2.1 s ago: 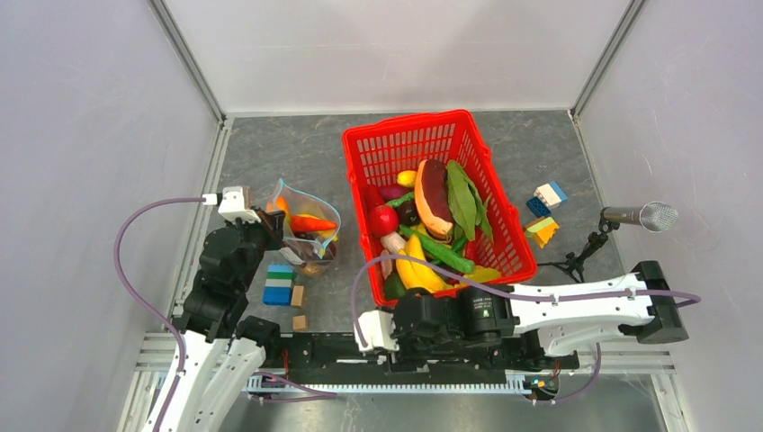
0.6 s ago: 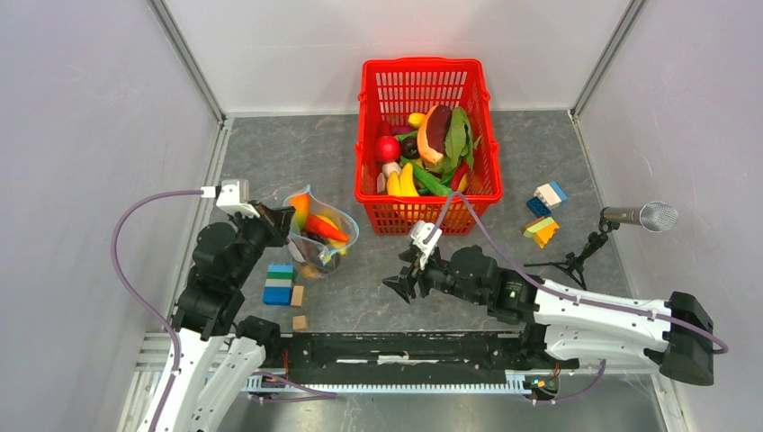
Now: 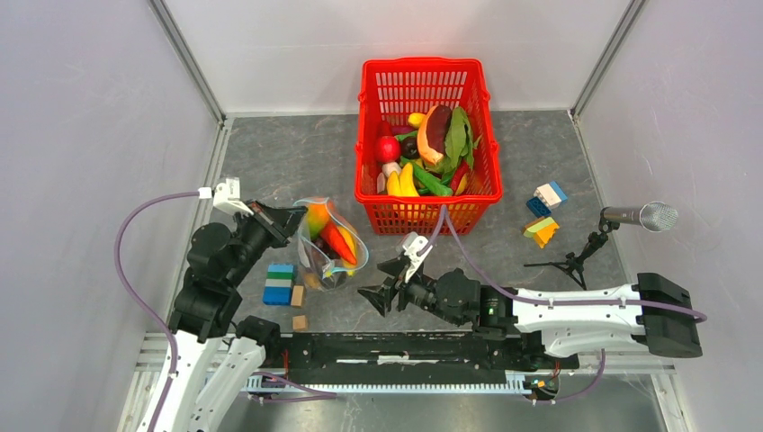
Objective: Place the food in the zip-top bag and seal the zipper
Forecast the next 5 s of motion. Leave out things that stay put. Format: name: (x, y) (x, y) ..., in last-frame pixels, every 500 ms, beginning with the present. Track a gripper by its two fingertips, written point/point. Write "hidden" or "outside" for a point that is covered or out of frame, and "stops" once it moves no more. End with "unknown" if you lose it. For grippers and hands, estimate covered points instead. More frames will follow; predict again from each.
clear zip-top bag: (330, 245) (330, 248) (334, 248) (339, 247) (344, 247) (348, 247) stops
long green toy cucumber: (430, 180) (430, 180) (430, 180) (430, 180) (430, 180) (430, 180) (430, 180) (428, 180) (423, 179) (418, 168) (399, 154)
robot's left gripper: (305, 207)/(305, 207) (312, 214)/(312, 214) (313, 214)/(313, 214) (303, 211)/(317, 212) (310, 223)/(328, 228) (320, 228)/(320, 228) stops
robot's right gripper: (359, 286)/(376, 265) (363, 257)/(379, 249) (359, 257)/(364, 255) (368, 245)/(368, 245) (370, 239)/(370, 239) (358, 240)/(374, 223) (411, 141)/(436, 129) (432, 181)/(447, 169) (432, 201)/(443, 189) (436, 185)/(442, 178) (434, 182)/(441, 174)

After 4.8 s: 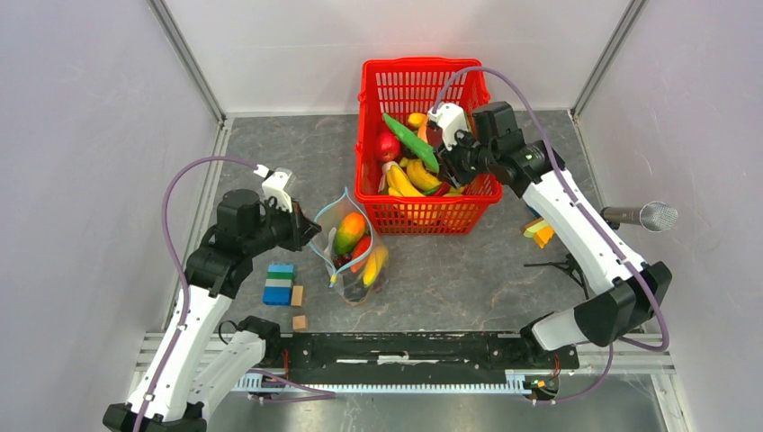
clear zip-top bag: (351, 247) (349, 248) (338, 246) (329, 245) (327, 247) (326, 250) (329, 253) (341, 258) (354, 263) (358, 263) (343, 249)
long green toy cucumber: (411, 142) (371, 183) (362, 218) (354, 247) hidden hidden hidden hidden (346, 236) hidden (346, 224)
blue, green and grey block stack: (279, 284) (279, 284) (274, 285) (271, 285) (270, 285) (270, 285) (268, 285) (265, 283) stops
robot's left gripper: (319, 227)/(319, 227) (320, 226)/(320, 226) (316, 220)/(316, 220) (303, 214)/(303, 214) (308, 217)/(308, 217) (313, 219)/(313, 219) (317, 222)/(317, 222) (322, 225)/(322, 225) (330, 221)/(330, 221) stops
robot's right gripper: (439, 176)/(446, 168) (408, 219)/(413, 208) (410, 246)/(415, 234) (408, 277)/(411, 264) (363, 255)/(368, 244) (365, 254)/(371, 243) (341, 243)/(348, 234) (338, 237)/(344, 228) (340, 225)/(348, 215) (339, 230)/(356, 210) (353, 232)/(373, 207)

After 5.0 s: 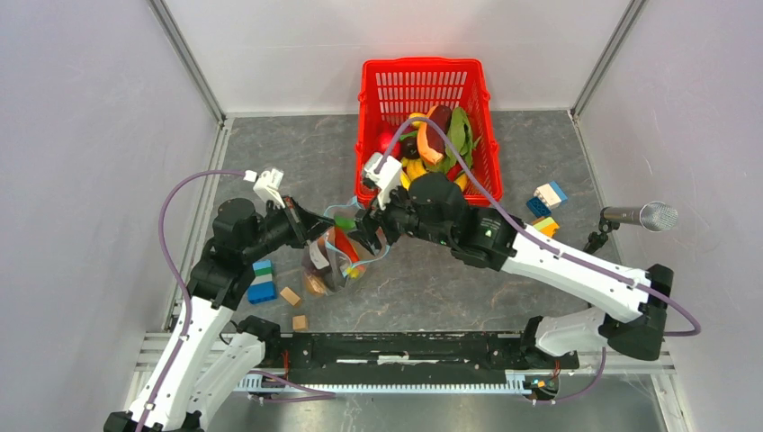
clear zip-top bag: (343, 249) (343, 249) (342, 248) (348, 246) (364, 249) (376, 260) (380, 263) (380, 263) (380, 263) (379, 260) (373, 251)
long green toy cucumber: (346, 224) (349, 224) (352, 224) (355, 225) (368, 231) (380, 241) (379, 242) (379, 242) (379, 242) (378, 241) (372, 236)
robot's left gripper: (333, 221)/(333, 221) (332, 218)/(332, 218) (332, 219)/(332, 219) (331, 220)/(335, 220) (322, 211)/(343, 222) (324, 203)/(345, 220) (353, 204)/(369, 229) (373, 205)/(376, 226) (374, 219)/(374, 221) (377, 218)/(377, 218) (375, 202)/(375, 202)
robot's right gripper: (349, 231)/(368, 204) (391, 248)/(415, 237) (379, 240)/(393, 237) (375, 230)/(375, 230) (391, 227)/(391, 227) (398, 233)/(398, 233) (400, 233)/(400, 233) (399, 233)/(399, 233) (399, 231)/(399, 231) (409, 235)/(424, 207) (401, 278)/(412, 253)

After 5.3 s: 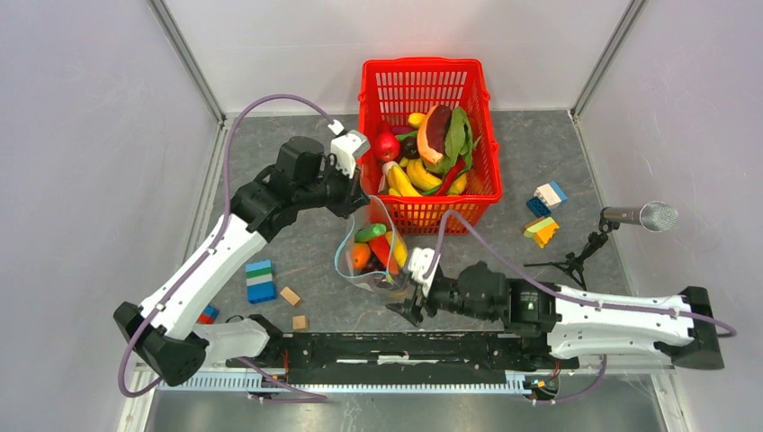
clear zip-top bag: (371, 247) (354, 245) (359, 242) (360, 242) (363, 242) (367, 250) (370, 260) (372, 267) stops
long green toy cucumber: (370, 234) (357, 233) (356, 233) (356, 233) (357, 233) (356, 242) (356, 254) (360, 264) stops
robot's left gripper: (369, 200)/(369, 200) (358, 201)/(358, 201) (356, 200)/(356, 200) (355, 201)/(355, 201) (355, 201)/(355, 201) (342, 207)/(342, 207) (333, 238)/(333, 238) (335, 242)/(335, 242) (337, 237)/(337, 237) stops
robot's right gripper: (385, 304)/(397, 272) (375, 287)/(394, 259) (369, 286)/(388, 263) (373, 278)/(383, 266) (380, 270)/(380, 270) (401, 261)/(401, 261) (407, 256)/(407, 256) (406, 252)/(409, 241) (411, 272)/(421, 244) (404, 257)/(411, 242) (408, 248)/(408, 248)

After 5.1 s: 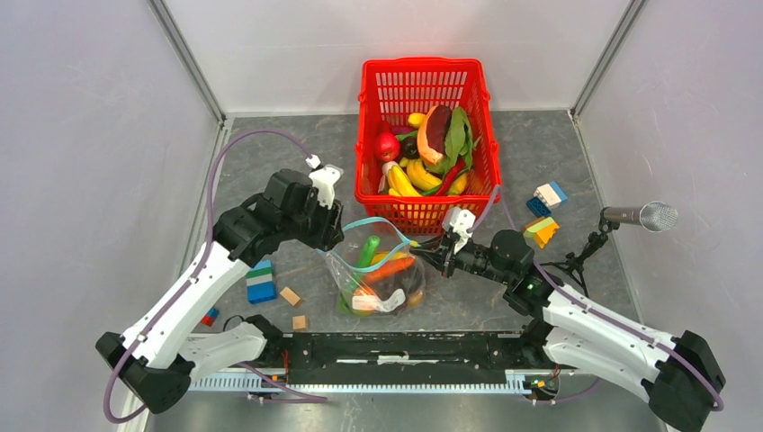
clear zip-top bag: (376, 267) (373, 270) (373, 272) (373, 273) (373, 273) (372, 273) (371, 275) (369, 278) (369, 282) (373, 281) (378, 278)
long green toy cucumber: (362, 265) (361, 267) (360, 269) (359, 270) (358, 270) (358, 270) (356, 271) (352, 277) (350, 281) stops
robot's left gripper: (329, 230)/(343, 237) (357, 197)/(373, 221) (412, 230)/(412, 256) (417, 236)/(417, 254) (416, 249)/(415, 257) (413, 252)/(413, 254) (409, 251)/(409, 253) (385, 253)/(385, 254) (390, 263)/(390, 265) (391, 258)/(391, 260) (369, 252)/(369, 254)
robot's right gripper: (410, 249)/(410, 249) (410, 251)/(410, 251) (410, 255)/(410, 255) (410, 256)/(410, 256) (410, 255)/(410, 255) (410, 254)/(410, 254) (410, 253)/(410, 253) (414, 247)/(414, 247) (401, 271)/(406, 240) (405, 255)/(405, 255) (417, 248)/(417, 248)

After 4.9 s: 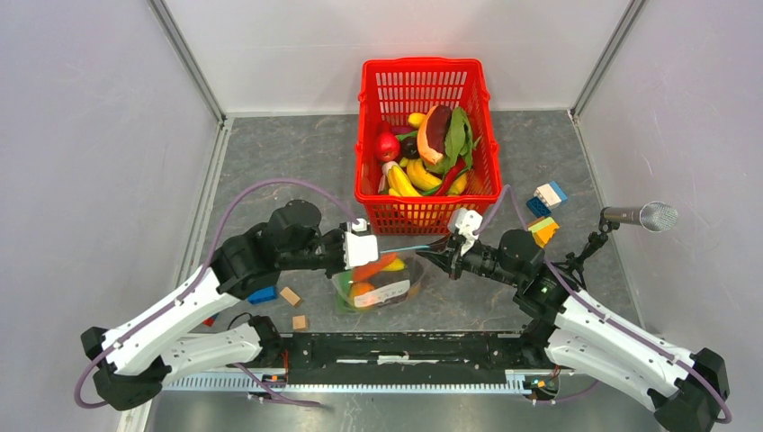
long green toy cucumber: (345, 282) (349, 280) (349, 283) (352, 280) (355, 277) stops
robot's left gripper: (371, 252)/(371, 254) (383, 262)/(383, 263) (383, 232)/(386, 270) (337, 227)/(348, 247) (356, 250)/(358, 253) (354, 236)/(366, 265) (367, 250)/(368, 251) (379, 247)/(380, 252) (371, 242)/(374, 253) (366, 247)/(367, 254) (371, 252)/(371, 252)
robot's right gripper: (417, 248)/(417, 248) (400, 261)/(408, 233) (396, 256)/(396, 256) stops

